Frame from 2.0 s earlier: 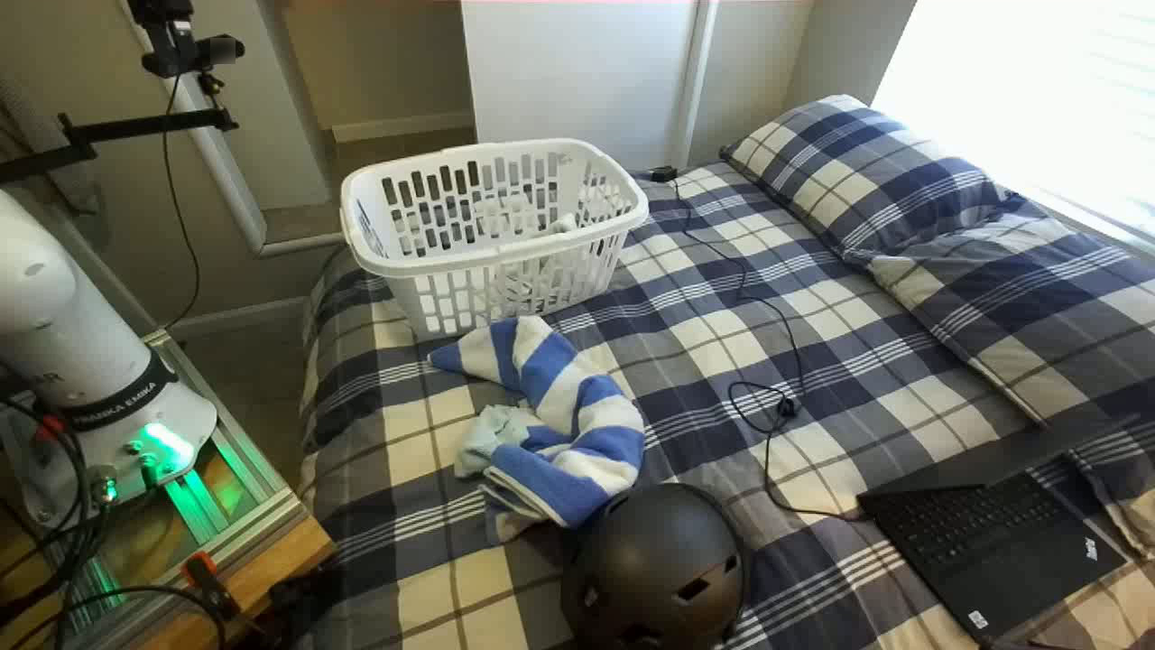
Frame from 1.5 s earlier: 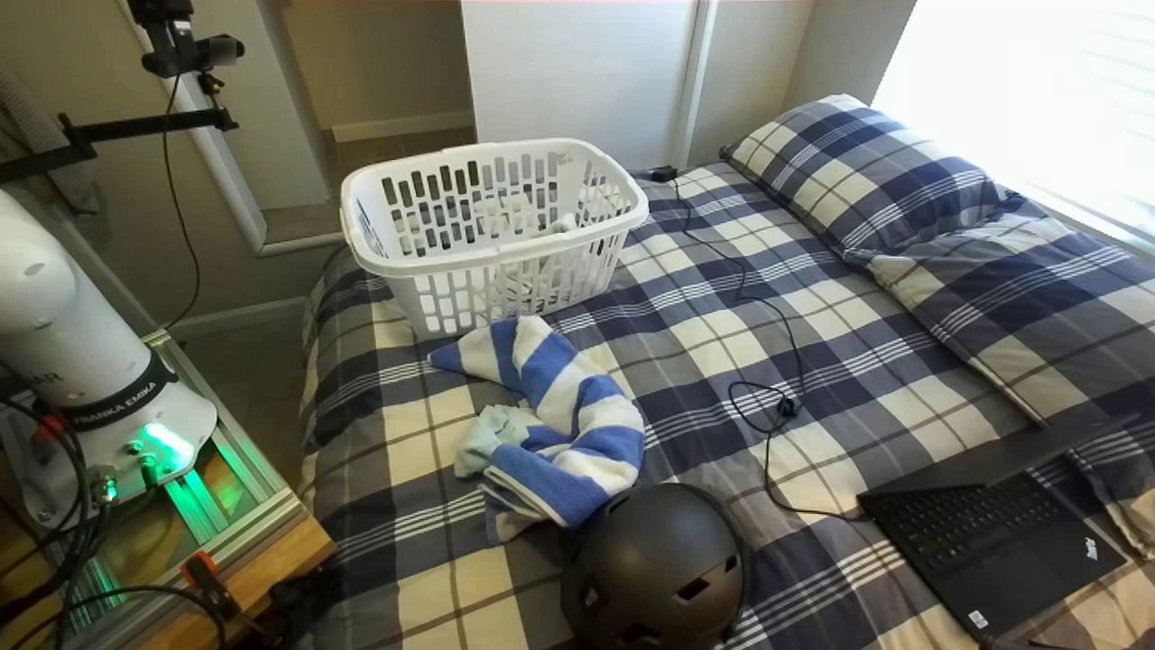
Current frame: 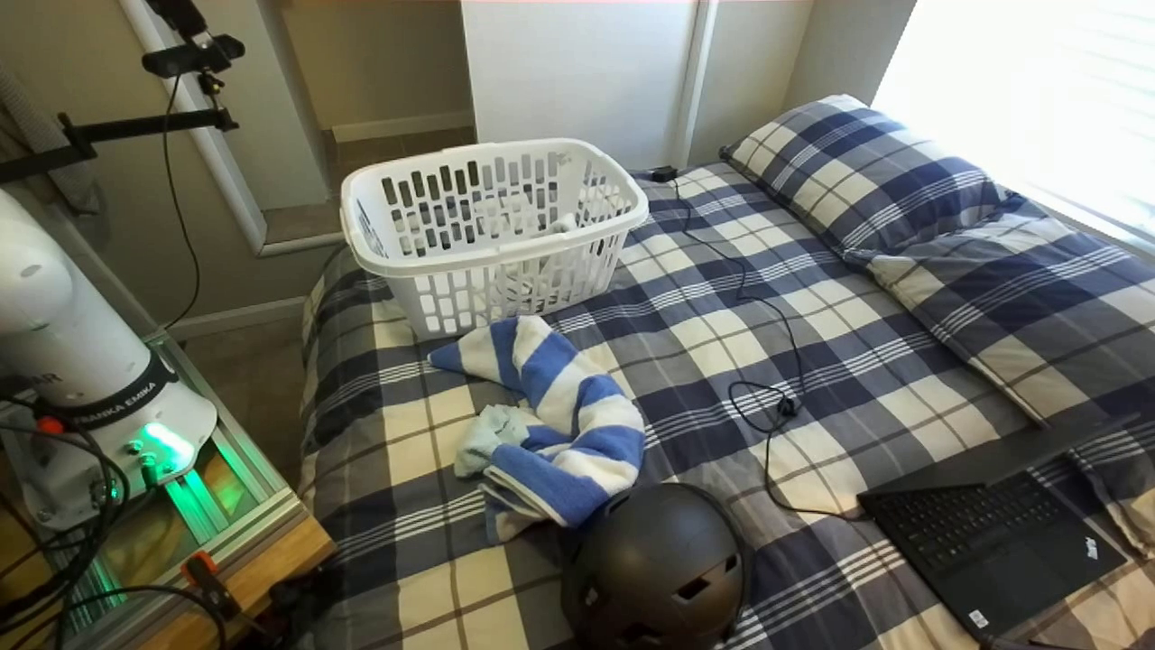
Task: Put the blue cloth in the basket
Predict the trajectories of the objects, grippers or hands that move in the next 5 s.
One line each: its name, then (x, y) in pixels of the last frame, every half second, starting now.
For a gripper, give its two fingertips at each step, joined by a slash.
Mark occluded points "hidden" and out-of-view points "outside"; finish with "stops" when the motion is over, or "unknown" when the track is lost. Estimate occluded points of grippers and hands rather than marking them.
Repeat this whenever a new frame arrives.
gripper: (225, 67)/(215, 58) (228, 68)/(218, 58) (278, 84)/(260, 57) (330, 152)/(319, 112) (376, 232)/(375, 189) (412, 297)/(417, 251) (437, 352)/(446, 307) (446, 383)/(460, 339) (445, 398)/(460, 355) (445, 399)/(461, 356) (454, 415)/(472, 373)

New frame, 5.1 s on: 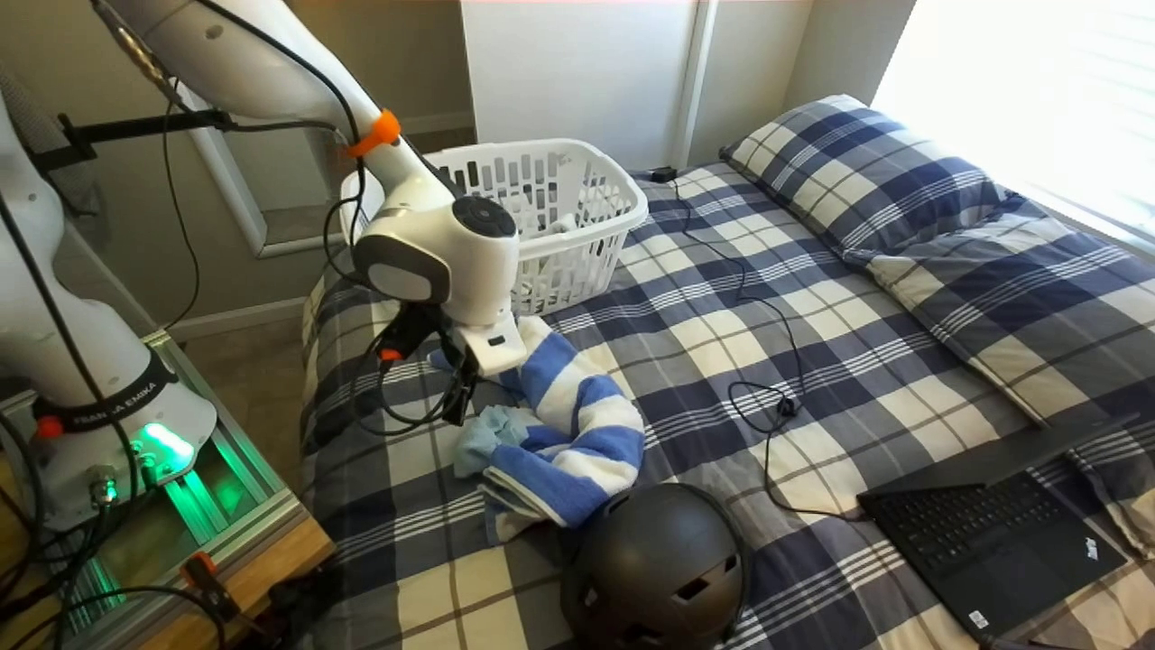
small light blue cloth: (493, 439) (493, 439) (493, 440) (496, 434) (502, 424) (502, 399) (503, 373) (503, 356) (511, 325) (512, 246) (507, 197)
gripper: (457, 423)/(475, 382) (470, 447)/(487, 407) (487, 451)/(504, 413) (481, 445)/(491, 426) (495, 423)/(497, 420) (509, 386)/(509, 383) (516, 351)/(515, 348) (503, 345)/(503, 343) (513, 323)/(512, 321) (511, 231)/(510, 231) (503, 186)/(501, 186)

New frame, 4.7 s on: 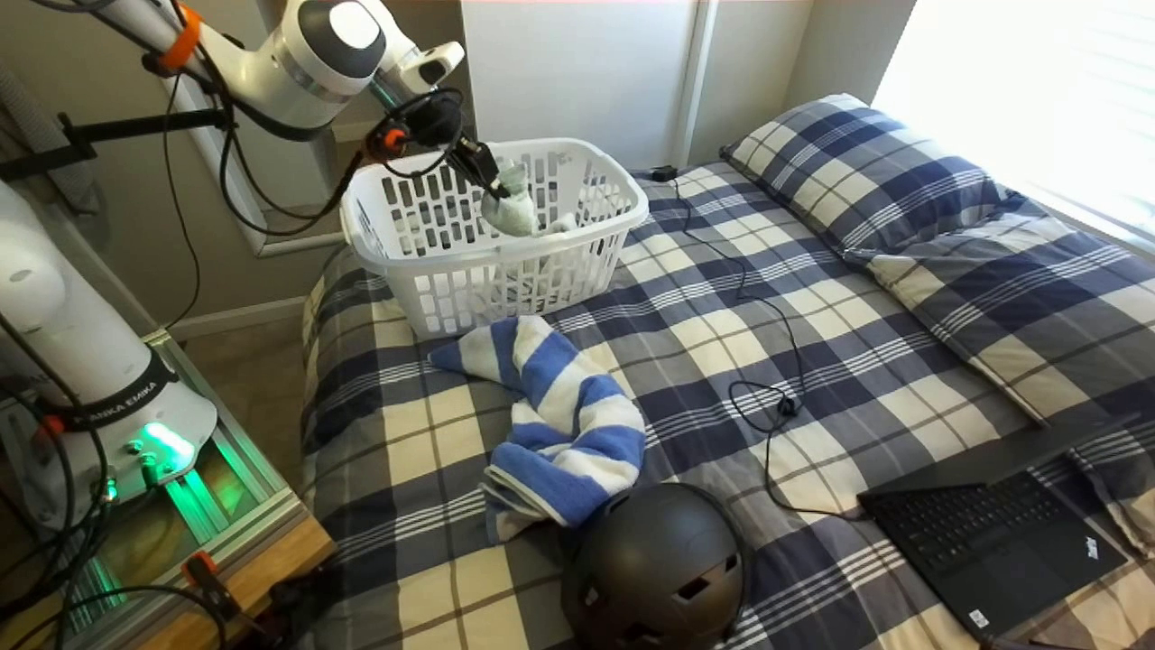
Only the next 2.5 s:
small light blue cloth: (509, 202) (506, 192) (462, 221) (452, 252) (456, 277) (457, 283)
gripper: (506, 200)/(504, 200) (500, 181)/(498, 181) (466, 221)/(462, 220) (458, 238)/(436, 235) (462, 225)/(429, 219) (456, 181)/(426, 166)

